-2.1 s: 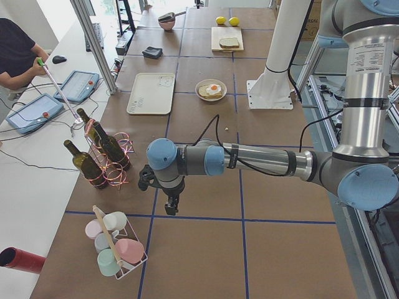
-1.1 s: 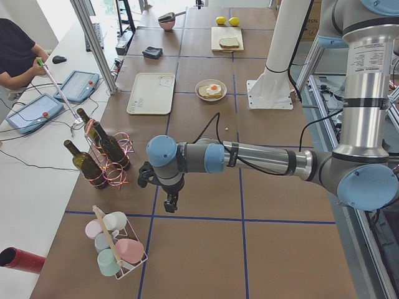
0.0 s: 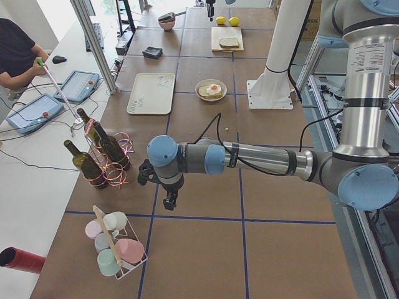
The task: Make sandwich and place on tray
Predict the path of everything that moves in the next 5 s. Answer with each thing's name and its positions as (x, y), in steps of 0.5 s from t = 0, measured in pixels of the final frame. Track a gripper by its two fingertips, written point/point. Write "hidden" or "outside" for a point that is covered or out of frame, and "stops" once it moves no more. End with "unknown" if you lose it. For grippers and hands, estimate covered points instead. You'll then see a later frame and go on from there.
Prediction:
plain bread slice: (229, 42) (229, 42) (229, 42) (229, 42) (229, 43) (229, 44) (229, 42) (228, 40) (218, 58) (211, 72) (211, 78)
robot's right gripper: (214, 25)/(212, 22) (223, 36)/(222, 32) (227, 42)/(226, 38) (228, 44)/(228, 41) (229, 44)/(229, 43) (230, 43)/(230, 42) (230, 39)/(230, 39) (225, 38)/(225, 38) (212, 49)/(212, 49) (211, 74)/(211, 74) (212, 81)/(212, 81)

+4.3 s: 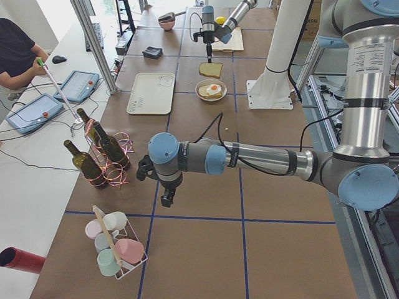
plain bread slice: (211, 70) (211, 76) (212, 83) (212, 86) stops
robot's left gripper: (171, 202)/(179, 181) (171, 202)/(178, 181) (171, 202)/(178, 181) (170, 201)/(178, 180) (169, 197)/(178, 176) (175, 168)/(182, 150) (199, 129)/(199, 114) (215, 109)/(213, 99) (218, 106)/(217, 99) stops
robot's right gripper: (211, 67)/(211, 67) (211, 80)/(211, 80) (211, 82)/(211, 82) (210, 83)/(210, 83) (208, 80)/(207, 81) (200, 64)/(201, 66) (194, 45)/(196, 47) (195, 40)/(197, 41) stops

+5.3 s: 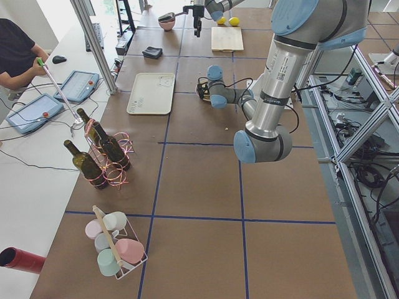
plain bread slice: (213, 87) (213, 86) (208, 84) (201, 82) (192, 79) (172, 83) (155, 85) (157, 84) stops
round beige plate: (211, 90) (211, 90) (207, 88) (200, 85) (192, 83) (172, 86) (154, 89) (156, 88) stops
bread slice with fried egg: (211, 91) (211, 91) (207, 89) (200, 86) (192, 84) (172, 87) (154, 90) (156, 88) stops
robot's left gripper: (216, 103)/(216, 100) (215, 104)/(214, 101) (215, 103)/(214, 101) (214, 100)/(213, 99) (198, 94)/(197, 93) (171, 97)/(170, 96) (163, 96)/(163, 96) (166, 96)/(165, 95) (167, 97)/(166, 95) (168, 102)/(165, 96) (175, 119)/(175, 112)
robot's right gripper: (198, 39)/(200, 40) (198, 39)/(200, 40) (199, 38)/(201, 40) (199, 38)/(201, 39) (201, 36)/(203, 38) (202, 34)/(204, 36) (202, 34)/(204, 36) (203, 34)/(205, 36) (203, 34)/(205, 36) (202, 33)/(204, 35) (196, 31)/(200, 31)

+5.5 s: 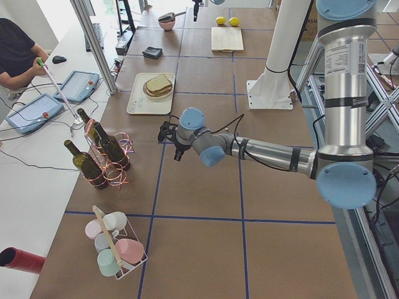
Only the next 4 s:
robot's left gripper: (177, 158)/(180, 150) (165, 204)/(171, 193) (175, 214)/(182, 193) (178, 212)/(185, 189) (179, 216)/(185, 194) stops
robot's right gripper: (197, 25)/(198, 22) (202, 13)/(201, 9) (206, 9)/(204, 5) stops

